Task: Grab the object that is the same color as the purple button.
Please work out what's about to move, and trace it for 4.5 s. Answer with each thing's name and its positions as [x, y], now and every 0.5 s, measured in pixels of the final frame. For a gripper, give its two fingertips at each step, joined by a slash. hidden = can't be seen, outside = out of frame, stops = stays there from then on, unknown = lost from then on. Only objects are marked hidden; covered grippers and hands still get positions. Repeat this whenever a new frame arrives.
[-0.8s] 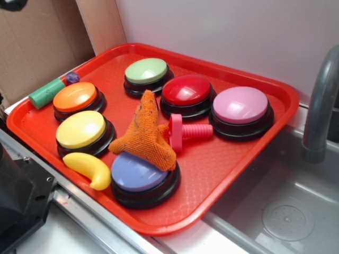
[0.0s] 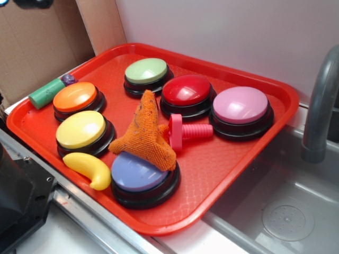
small purple berry toy: [68, 80] [68, 80] [68, 80] [68, 80] [68, 80] [70, 80] [70, 79] [70, 79] [75, 68] [87, 39]
robot's right gripper: [6, 9]/[42, 10] [23, 19]/[64, 14] [50, 50]/[86, 44] [54, 70]/[89, 68] [55, 75]/[88, 73] [55, 81]/[87, 78] [61, 82]/[88, 80] [69, 80]/[86, 79] [70, 72]/[87, 70] [85, 42]/[103, 37]

